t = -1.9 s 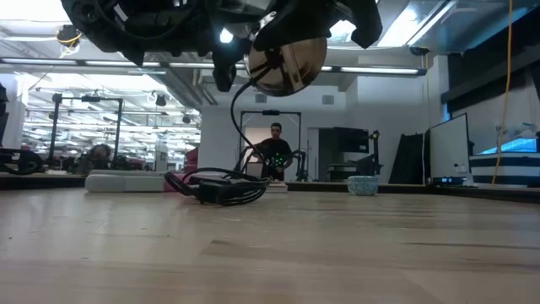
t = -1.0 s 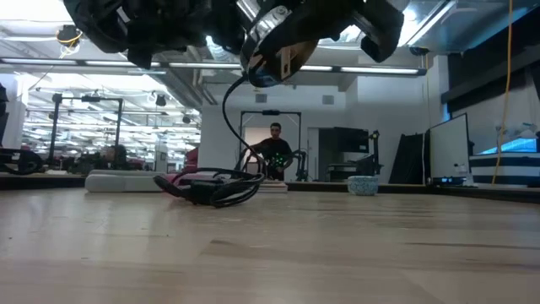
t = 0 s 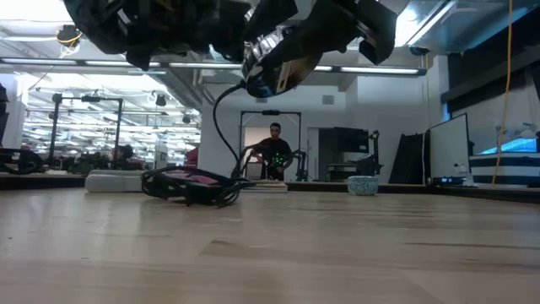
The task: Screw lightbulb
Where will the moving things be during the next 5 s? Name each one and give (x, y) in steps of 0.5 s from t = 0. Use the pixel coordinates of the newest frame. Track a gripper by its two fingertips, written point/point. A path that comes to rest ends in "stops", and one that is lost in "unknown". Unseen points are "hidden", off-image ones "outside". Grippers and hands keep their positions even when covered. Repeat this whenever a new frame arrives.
white light bulb: (229, 12) (238, 24) (252, 37) (264, 53) (272, 71) (283, 92) (283, 95) (282, 98) (275, 101) stops
chrome lamp base with black cord: (278, 56) (265, 110) (278, 124) (288, 142) (294, 165) (275, 177) (274, 177) (274, 176) (268, 176) stops
robot's left gripper: (263, 23)/(250, 12) (260, 73)/(251, 63) (263, 84)/(258, 74) (286, 99)/(283, 90) (287, 126)/(286, 118) (283, 137)/(285, 134) (280, 140)/(285, 134) (278, 139)/(285, 133) (254, 138)/(261, 133) (219, 105)/(221, 86) outside
robot's right gripper: (266, 59)/(244, 36) (265, 54)/(243, 32) (336, 114)/(312, 101) (380, 140)/(354, 127) (382, 185)/(356, 169) (361, 188)/(336, 171) (360, 187)/(336, 171) (362, 188)/(337, 171) (361, 188)/(337, 171) (344, 165)/(321, 150) (357, 70)/(335, 63)

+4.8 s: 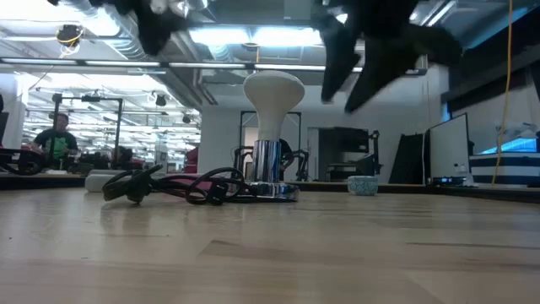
white light bulb: (273, 101) (273, 101) (273, 101) (273, 101) (273, 101) (274, 101) (275, 101) (276, 101) (275, 102) (272, 100) (264, 83)
chrome lamp base with black cord: (267, 177) (267, 177) (267, 177) (267, 177) (267, 177) (267, 177) (268, 177) (269, 177) (269, 177) (270, 172) (285, 150)
robot's left gripper: (200, 29)/outside outside outside outside (179, 47)/(181, 23) (219, 123)/(233, 112) (247, 126)/(259, 115) (255, 136)/(268, 127) (272, 145)/(287, 137) (282, 130)/(291, 122) (284, 125)/(292, 115)
robot's right gripper: (347, 112)/(325, 101) (368, 6)/(346, 4) outside outside (402, 35)/(397, 32) (357, 121)/(354, 119) (331, 159)/(328, 152) (312, 157)/(314, 153) (313, 157)/(313, 154) (315, 159)/(313, 154) (308, 125)/(302, 110)

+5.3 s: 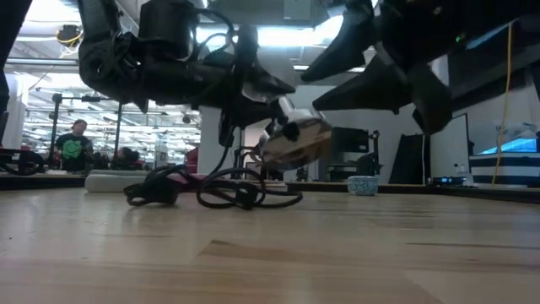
white light bulb: (260, 73) (266, 62) (271, 51) (272, 20) (260, 4) hidden hidden hidden hidden hidden hidden
chrome lamp base with black cord: (294, 137) (298, 125) (303, 112) (304, 101) (296, 88) (280, 50) (266, 15) (269, 18) (270, 30) (270, 32) (281, 37)
robot's left gripper: (288, 106)/(294, 90) (294, 96)/(298, 78) (298, 81)/(301, 59) (302, 52)/(301, 30) (292, 25)/(278, 2) outside outside outside outside outside outside
robot's right gripper: (314, 105)/(303, 79) (313, 97)/(302, 70) (311, 92)/(305, 81) (312, 90)/(306, 80) (315, 88)/(306, 76) (286, 21)/(280, 7) outside outside (279, 11)/(278, 0) (279, 11)/(278, 1) (277, 24)/outside

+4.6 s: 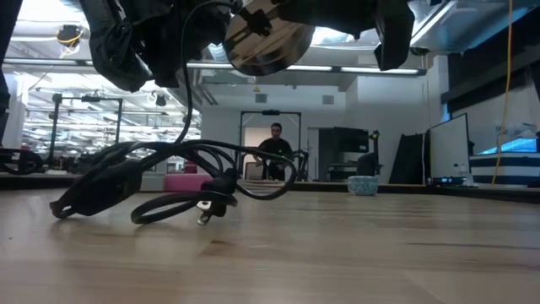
chrome lamp base with black cord: (270, 32) (284, 38) (293, 43) (285, 46) (287, 43) (289, 39) (292, 38) (292, 36) (275, 33) (252, 29) (245, 39)
robot's left gripper: outside outside (281, 14)/outside (283, 13)/outside (283, 15)/outside (284, 9)/outside (285, 4)/outside outside outside outside outside
robot's right gripper: (278, 13)/(277, 2) (278, 26)/outside (308, 9)/outside (305, 8)/outside (306, 16)/outside (306, 28)/(307, 12) (312, 26)/(313, 20) (309, 28)/(310, 22) (290, 33)/(290, 28) (271, 44)/(272, 41) (267, 53)/(264, 43)

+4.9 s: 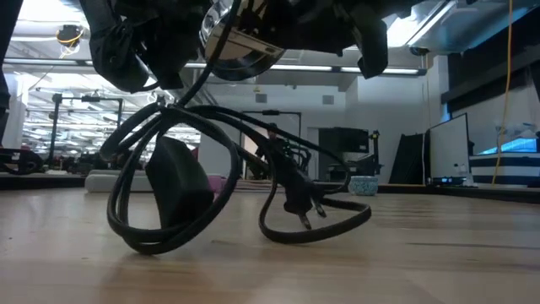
white light bulb: hidden hidden (260, 5) (266, 9) (275, 15) (276, 9) (271, 6) (254, 5) stops
chrome lamp base with black cord: (244, 35) (251, 51) (257, 66) (261, 81) (263, 95) (265, 83) (269, 80) (276, 77) (279, 75) (274, 75) (262, 77)
robot's left gripper: outside outside outside (288, 29)/(279, 11) (293, 53)/(289, 36) (293, 34)/(288, 15) (290, 25)/(281, 6) (283, 17)/outside (283, 14)/outside (283, 19)/(270, 0) outside
robot's right gripper: (267, 53)/(265, 43) (277, 39)/(274, 21) (295, 17)/outside (295, 43)/(283, 23) (284, 66)/(275, 45) (280, 73)/(271, 54) (279, 65)/(277, 61) (305, 50)/(304, 49) (326, 62)/(326, 60) (313, 97)/(313, 96) (308, 127)/(308, 127)

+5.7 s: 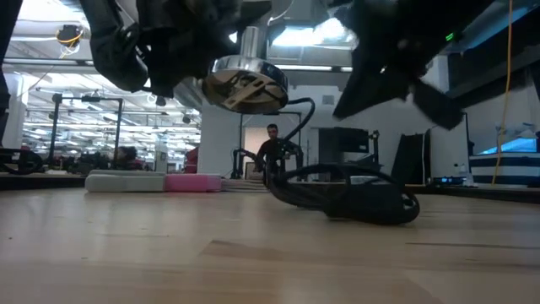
white light bulb: (260, 5) (265, 8) (266, 8) hidden hidden hidden hidden hidden hidden hidden (271, 35)
chrome lamp base with black cord: (246, 79) (252, 81) (250, 77) (242, 58) (239, 48) (236, 38) (237, 31) (220, 26) (229, 56) (245, 95) (257, 126)
robot's left gripper: (283, 23)/(271, 4) (287, 33)/(277, 16) (287, 24)/(276, 6) outside outside outside outside outside outside (298, 68)/(296, 50) (296, 79)/(296, 62)
robot's right gripper: (336, 117)/(336, 117) (364, 22)/(363, 21) (336, 34)/(331, 32) (312, 60)/(306, 66) (312, 59)/(307, 65) (305, 62)/(304, 63) (295, 55)/(295, 55) (266, 52)/(266, 52) (273, 81)/(273, 81) (332, 71)/(332, 71) (329, 143)/(329, 142)

